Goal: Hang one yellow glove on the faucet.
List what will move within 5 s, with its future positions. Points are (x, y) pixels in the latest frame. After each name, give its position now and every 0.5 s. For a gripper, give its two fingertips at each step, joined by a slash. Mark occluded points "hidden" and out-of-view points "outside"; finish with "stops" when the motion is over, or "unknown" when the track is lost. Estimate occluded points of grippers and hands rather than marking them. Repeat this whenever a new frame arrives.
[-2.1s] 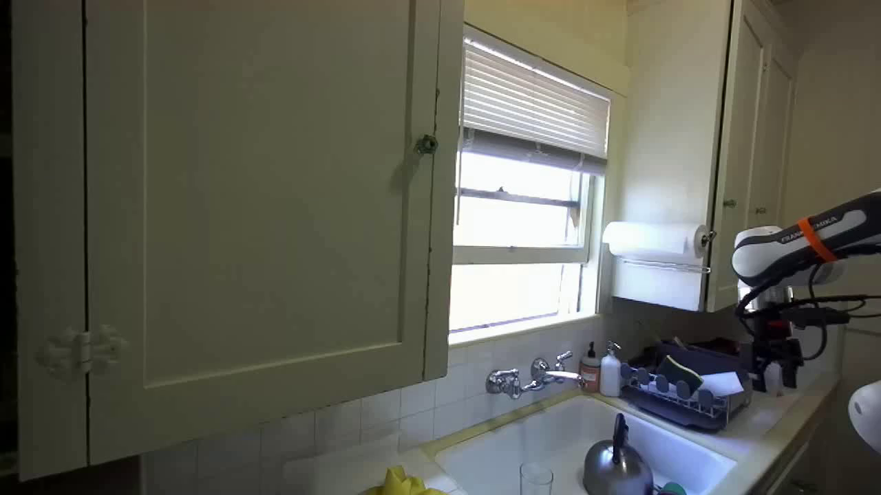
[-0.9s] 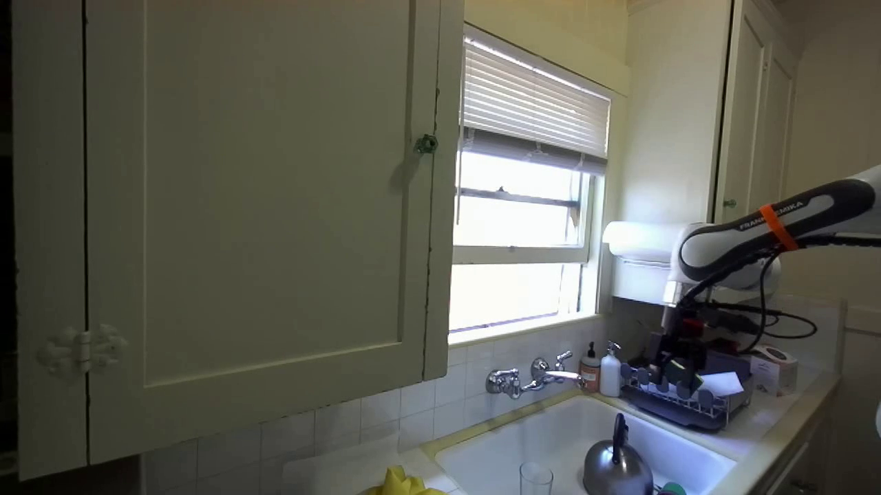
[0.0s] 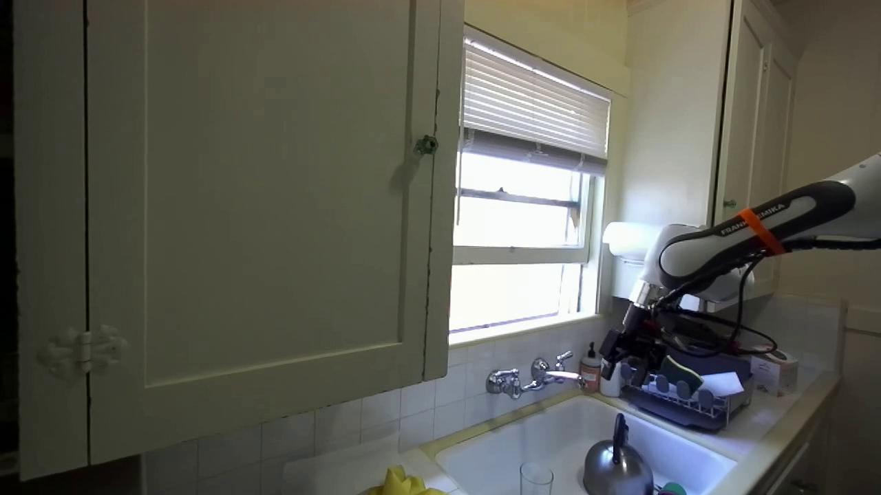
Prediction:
gripper: (635, 385)/(606, 380) (580, 410)/(544, 399) (542, 420)/(506, 409) (528, 417)/(493, 398) (495, 441)/(460, 421) (478, 463)/(442, 443) (449, 470)/(414, 448) (444, 466)/(411, 445) (435, 462)/(406, 440) (419, 478)/(397, 460) (406, 472)/(387, 455)

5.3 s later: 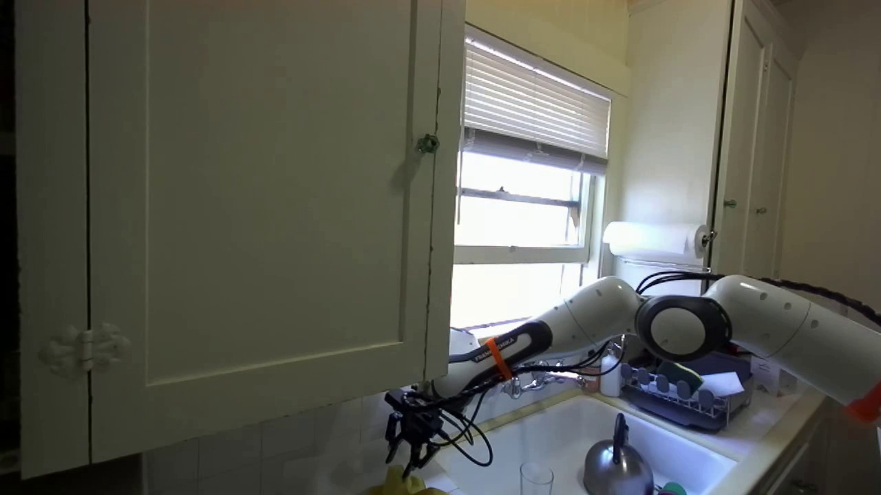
yellow rubber glove: (403, 488) (403, 489) (395, 483) (409, 466) (441, 443) (463, 403) (481, 380) (493, 367) (547, 371) (579, 366) (558, 369)
gripper: (406, 476)/(390, 462) (395, 473)/(395, 473) (390, 464)/(390, 464) (412, 434)/(412, 434) (442, 392)/(442, 392) (463, 348)/(463, 348) (481, 319)/(480, 319) (488, 313)/(488, 312) (544, 325)/(543, 325) (578, 319)/(578, 319) (561, 318)/(561, 318)

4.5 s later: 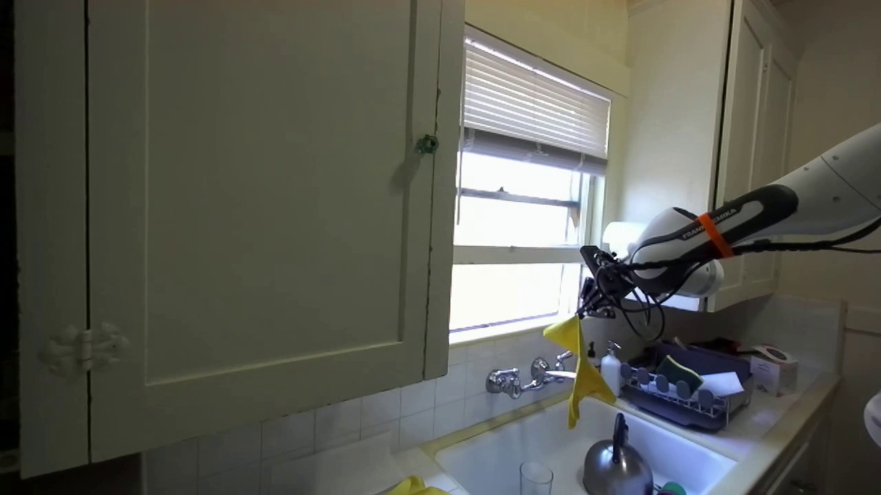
yellow rubber glove: (581, 366) (556, 370) (562, 366) (562, 363) (566, 361) (571, 360) (571, 362) (567, 368) (564, 375) (567, 366) (567, 368)
gripper: (578, 319)/(578, 318) (560, 319)/(560, 318) (563, 318)/(562, 317) (570, 316)/(570, 316) (571, 323)/(571, 322) (597, 320)/(597, 320) (594, 333)/(594, 333) (582, 333)/(582, 333) (578, 328)/(578, 327) (592, 324)/(592, 323) (594, 334)/(594, 333)

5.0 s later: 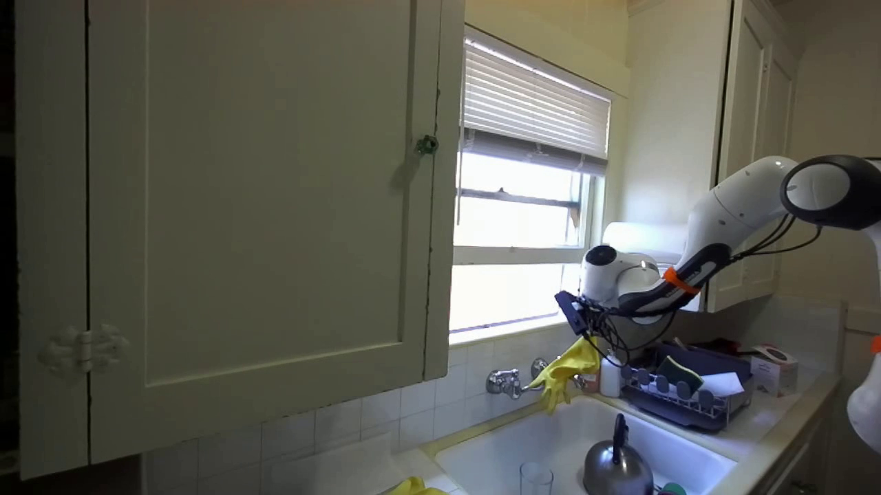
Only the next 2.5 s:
yellow rubber glove: (567, 368) (567, 380) (564, 388) (562, 395) stops
gripper: (594, 334)/(594, 333) (592, 350)/(591, 350) (592, 352)/(589, 347) (594, 354)/(581, 336) (597, 350)/(582, 330) (604, 322)/(599, 305)

